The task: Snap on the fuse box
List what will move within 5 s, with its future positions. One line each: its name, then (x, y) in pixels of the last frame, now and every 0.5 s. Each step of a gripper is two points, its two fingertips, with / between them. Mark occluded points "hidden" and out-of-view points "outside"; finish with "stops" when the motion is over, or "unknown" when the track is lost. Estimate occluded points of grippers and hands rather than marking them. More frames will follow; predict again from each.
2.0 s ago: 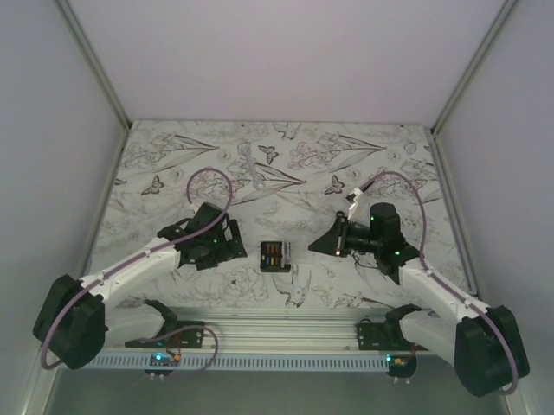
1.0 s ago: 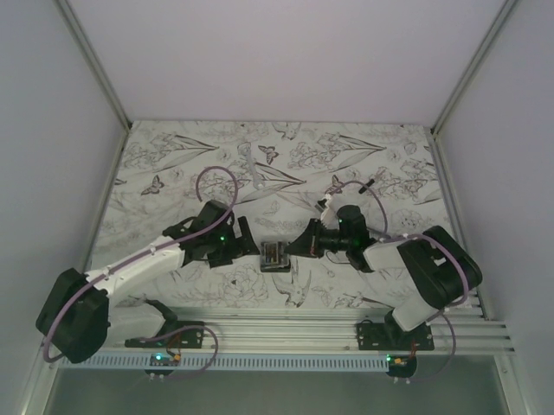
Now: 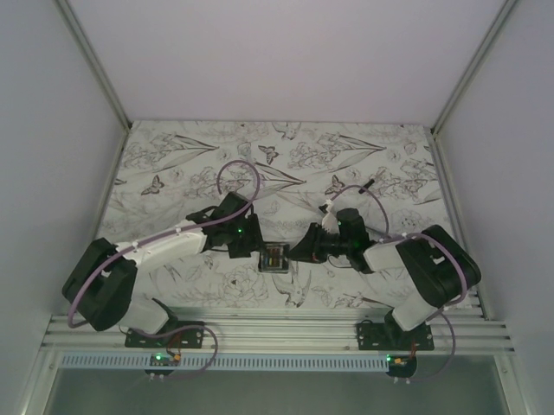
robot's left gripper: (251, 255)/(266, 250) (255, 254)/(269, 250) (258, 251)/(272, 247) (260, 252)/(274, 248) (260, 250)/(275, 246) (258, 250)/(275, 246) (259, 249)/(276, 244) (258, 249)/(279, 244) (252, 254)/(276, 248) (255, 262)/(279, 256) (251, 267)/(274, 261)

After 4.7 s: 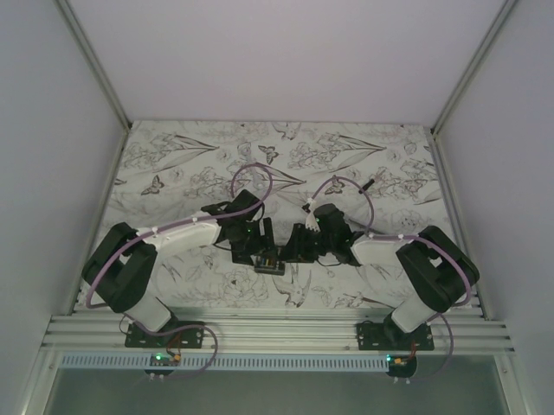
robot's left gripper: (254, 263)/(277, 257) (252, 267)/(274, 261) (256, 268)/(272, 263) (257, 269)/(271, 265) (253, 271)/(270, 266) (257, 267)/(271, 263) (260, 267)/(272, 263) (262, 267)/(275, 264) (264, 268)/(277, 265) (263, 269)/(275, 266) (257, 271)/(273, 265)
robot's right gripper: (278, 259)/(286, 260) (283, 257)/(292, 257) (283, 264)/(287, 264) (284, 264)/(288, 263) (286, 263)/(293, 262) (283, 261)/(292, 261) (280, 262)/(288, 262) (284, 261)/(298, 260) (281, 267)/(292, 267) stops

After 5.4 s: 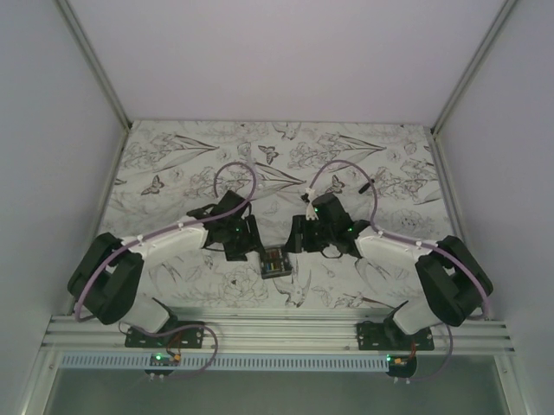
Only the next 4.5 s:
black fuse box base: (275, 262) (275, 262) (276, 263) (278, 268) (279, 273) (278, 272) (275, 257) stops
clear plastic fuse box cover: (275, 261) (275, 261) (276, 262) (278, 267) (279, 272) (278, 271) (275, 256) stops
robot's left gripper: (248, 259)/(264, 253) (257, 255)/(266, 252) (260, 257)/(266, 254) (256, 270)/(268, 266) (259, 278)/(273, 274) (261, 276)/(270, 272) (237, 245)/(261, 237) (161, 230)/(190, 216) (143, 229)/(171, 216) (172, 216)/(200, 216)
robot's right gripper: (284, 249)/(296, 248) (279, 250)/(287, 249) (280, 249)/(287, 248) (286, 254)/(296, 252) (290, 270)/(299, 268) (284, 265)/(290, 263) (297, 230)/(318, 228) (363, 200)/(391, 206) (375, 208)/(404, 213) (370, 199)/(398, 201)

